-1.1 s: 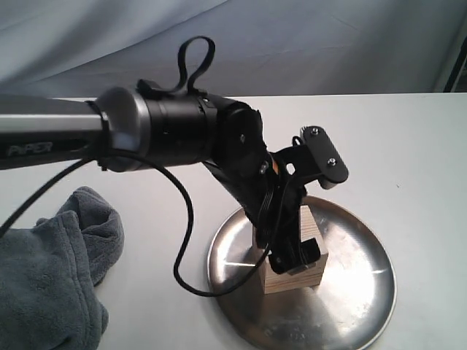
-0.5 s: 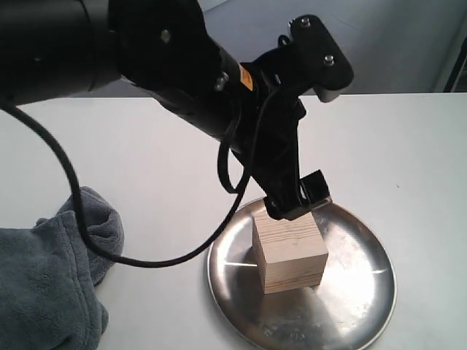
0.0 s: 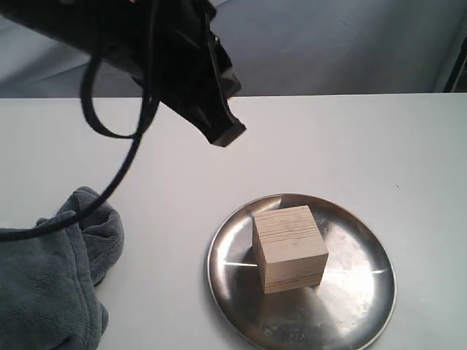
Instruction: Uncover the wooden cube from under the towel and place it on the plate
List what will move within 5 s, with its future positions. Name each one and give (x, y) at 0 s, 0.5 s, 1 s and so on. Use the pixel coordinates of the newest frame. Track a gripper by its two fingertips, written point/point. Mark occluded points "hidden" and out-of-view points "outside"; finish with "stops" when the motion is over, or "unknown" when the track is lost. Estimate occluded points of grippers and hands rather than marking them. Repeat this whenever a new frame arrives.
robot's left gripper: (224, 79)/(235, 93) outside outside outside (44, 63)/(44, 63) outside outside outside outside outside outside

